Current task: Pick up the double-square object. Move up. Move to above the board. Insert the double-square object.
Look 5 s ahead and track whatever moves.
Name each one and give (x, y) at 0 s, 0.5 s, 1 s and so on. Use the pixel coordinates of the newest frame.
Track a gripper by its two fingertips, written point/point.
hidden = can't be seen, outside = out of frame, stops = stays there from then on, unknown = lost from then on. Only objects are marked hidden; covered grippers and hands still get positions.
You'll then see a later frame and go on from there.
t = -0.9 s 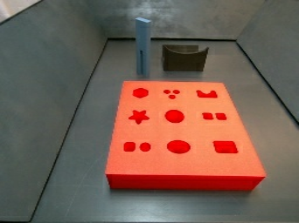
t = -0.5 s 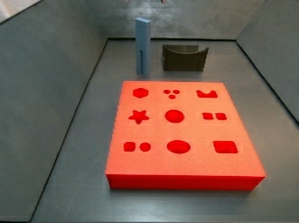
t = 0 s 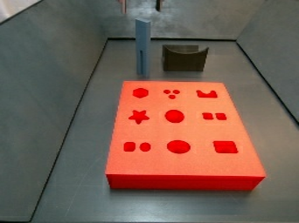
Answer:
blue double-square peg: (143, 48) (143, 48) (143, 48) (142, 49) (143, 48) (144, 45) (144, 26) (149, 10) (151, 1) (148, 4) (158, 9)
gripper: (158, 11)/(127, 13) (155, 24)/(128, 29) (154, 33)/(129, 39) (147, 35)/(136, 38) (148, 34)/(137, 37) (150, 31)/(139, 34) (150, 7)/(138, 10) outside outside outside outside

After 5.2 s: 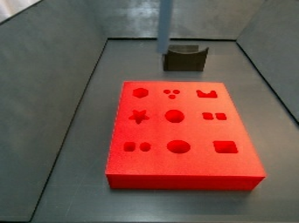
blue double-square peg: (166, 11) (186, 24) (191, 40) (207, 54) (220, 56) (226, 59) (229, 68) (227, 73) (226, 79) (227, 89) (223, 97)
gripper: outside outside (214, 16)/(189, 11) (230, 39)/(207, 32) (241, 43)/(223, 34) (246, 47)/(233, 36) (243, 63)/(232, 51) (239, 69)/(230, 57) (244, 73)/(236, 61) (245, 82)/(236, 70) (237, 97)/(230, 84)

